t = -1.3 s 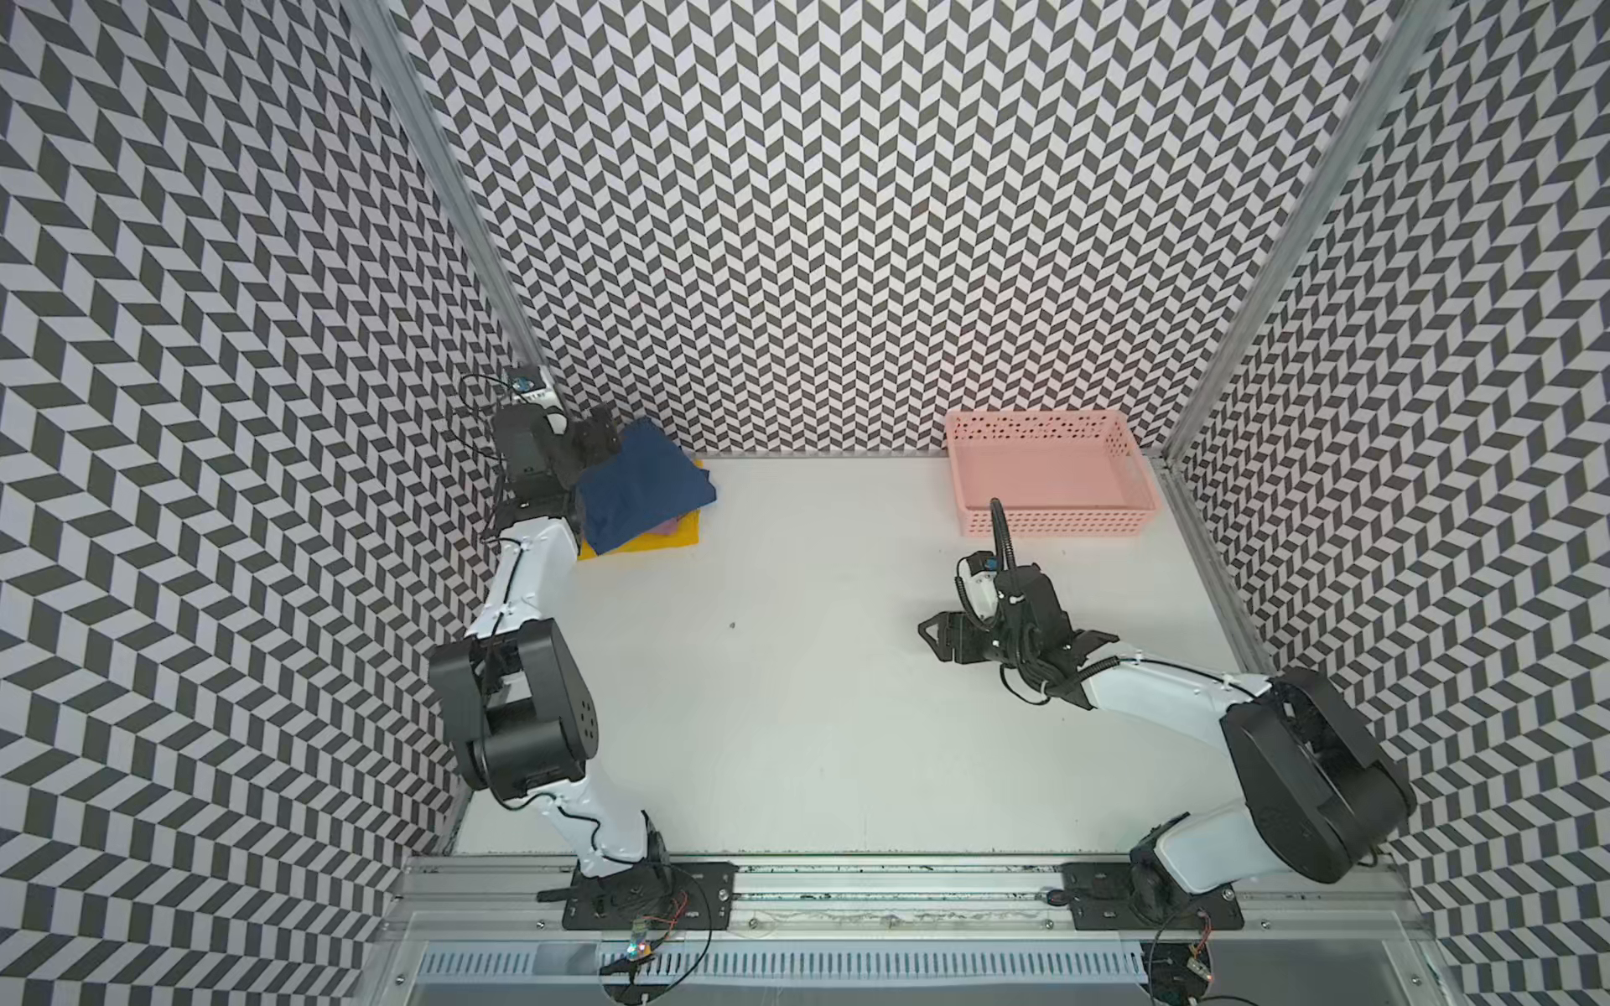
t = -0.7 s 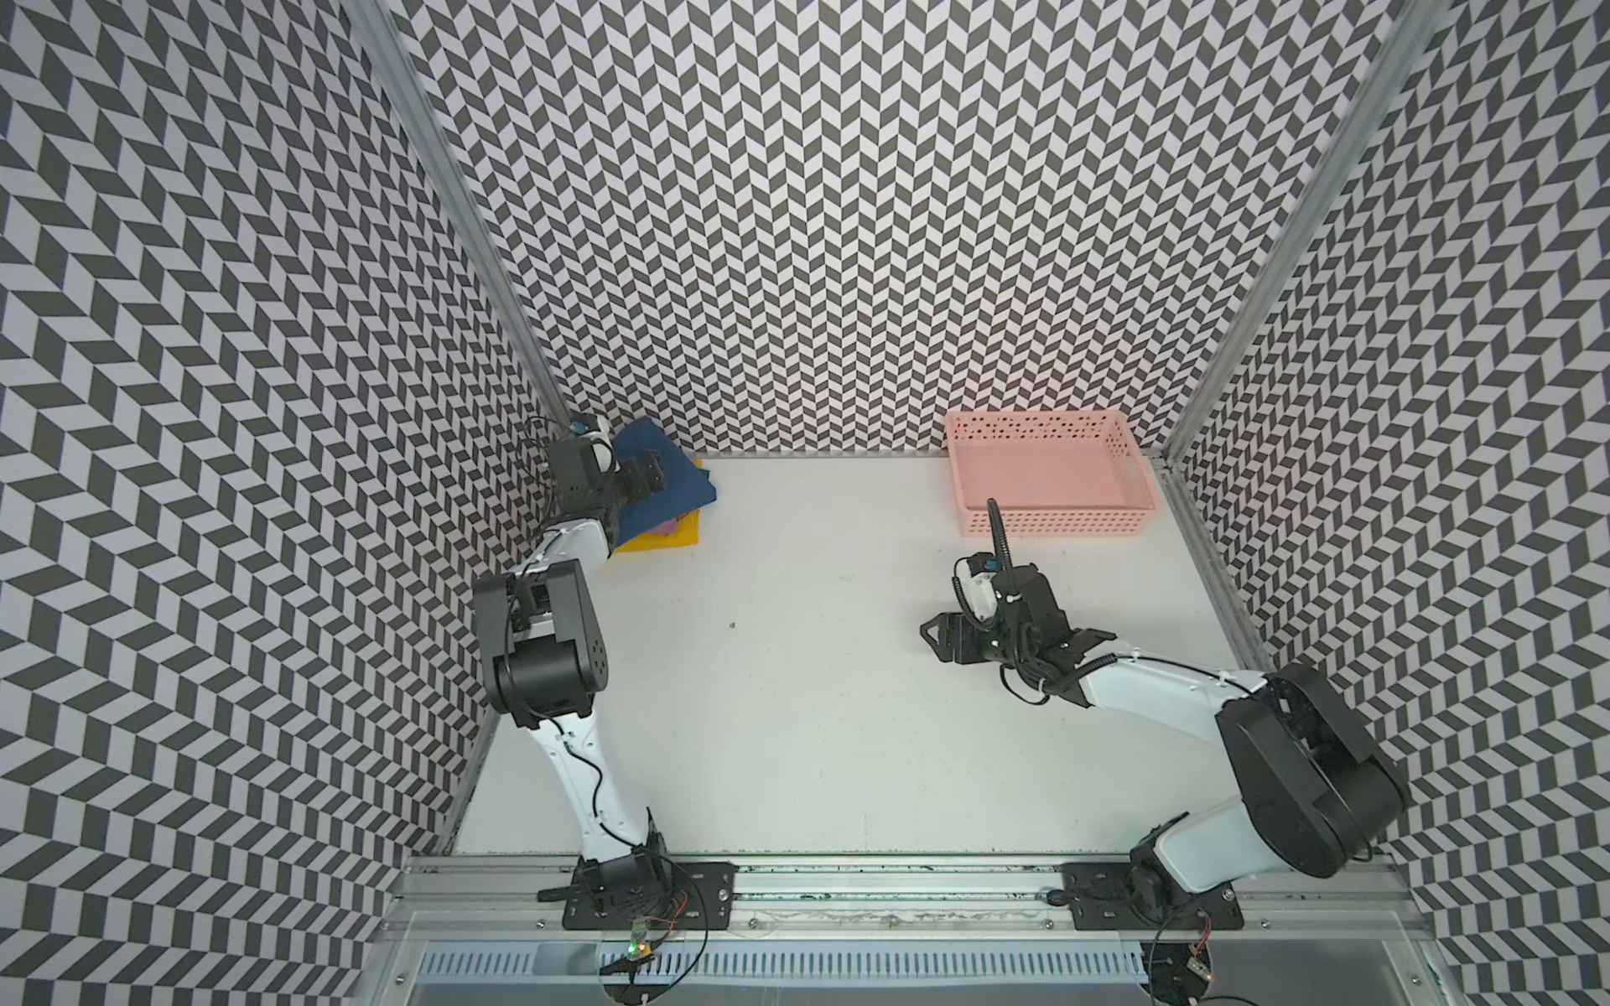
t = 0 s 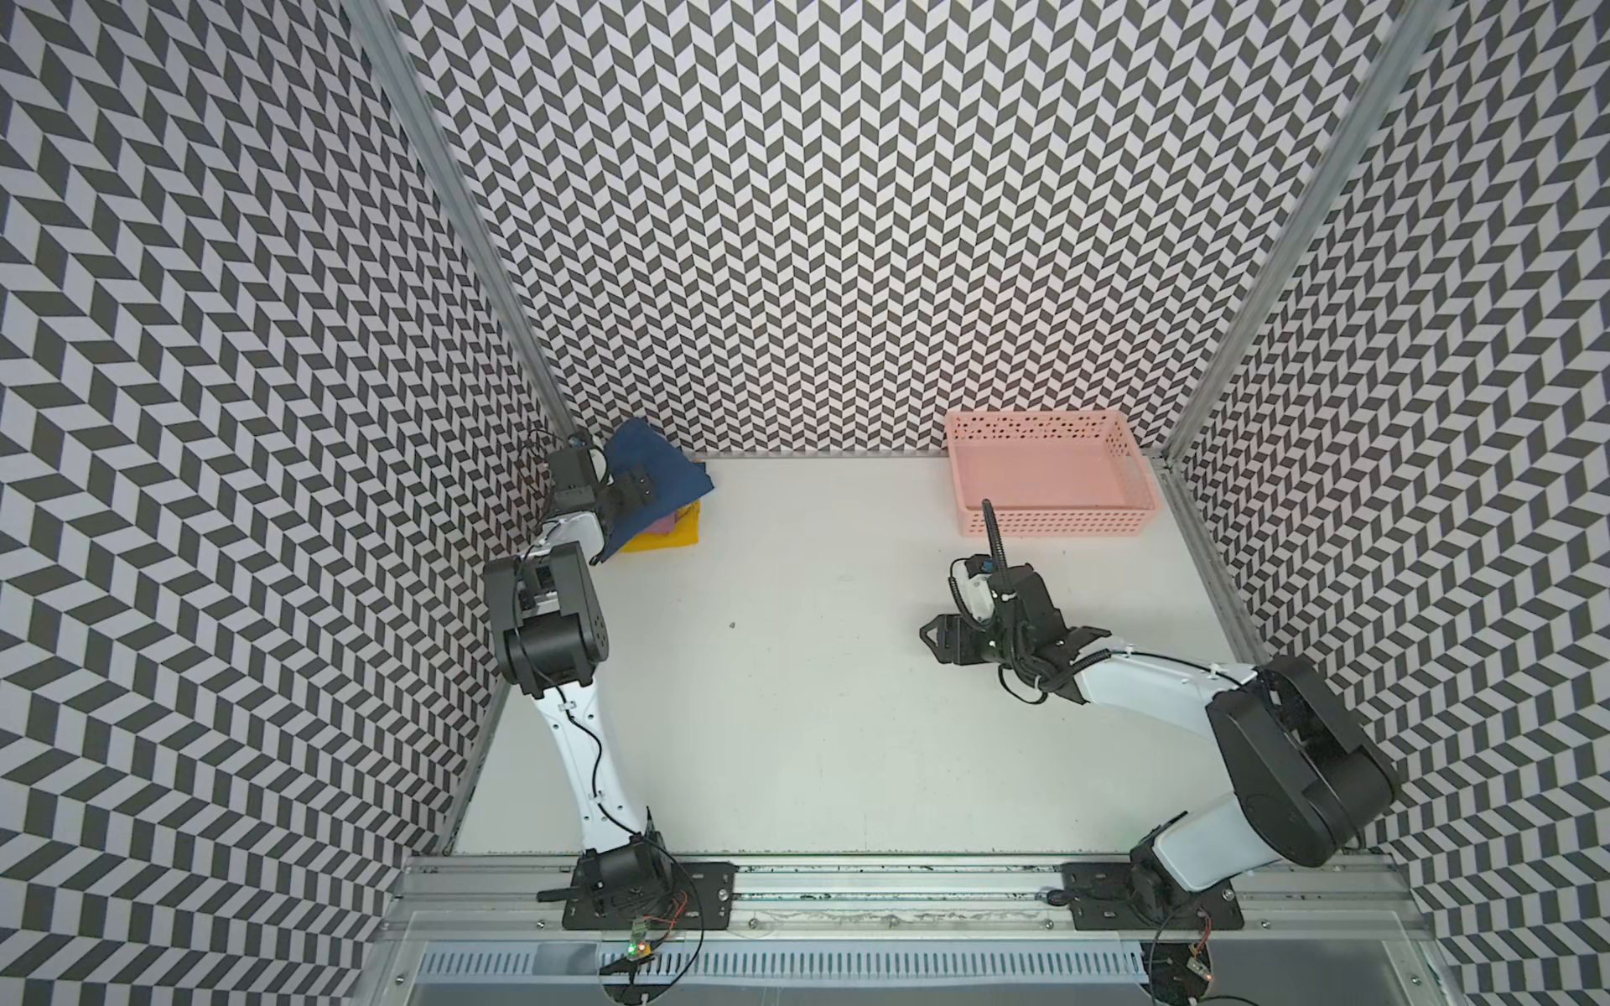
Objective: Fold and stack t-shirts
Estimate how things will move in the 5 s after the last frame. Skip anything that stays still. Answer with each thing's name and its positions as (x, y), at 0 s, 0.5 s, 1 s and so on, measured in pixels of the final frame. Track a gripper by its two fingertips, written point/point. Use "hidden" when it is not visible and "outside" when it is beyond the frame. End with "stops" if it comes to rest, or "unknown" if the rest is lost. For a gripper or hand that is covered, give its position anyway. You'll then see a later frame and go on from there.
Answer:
left gripper: (649, 498)/(636, 473) (650, 478)/(633, 446) (658, 484)/(642, 451) (670, 505)/(654, 472) (692, 532)/(654, 511) (720, 568)/(654, 566) (717, 573)/(653, 571) (713, 573)/(650, 571) stops
right gripper: (928, 646)/(921, 626) (941, 619)/(932, 599) (952, 593)/(945, 572) (973, 586)/(967, 564) (998, 585)/(995, 559) (1015, 592)/(1016, 561) (1038, 600)/(1044, 560) (1062, 602)/(1079, 561) (1074, 582)/(1127, 573) (1065, 578)/(1125, 576) (1060, 572)/(1122, 570)

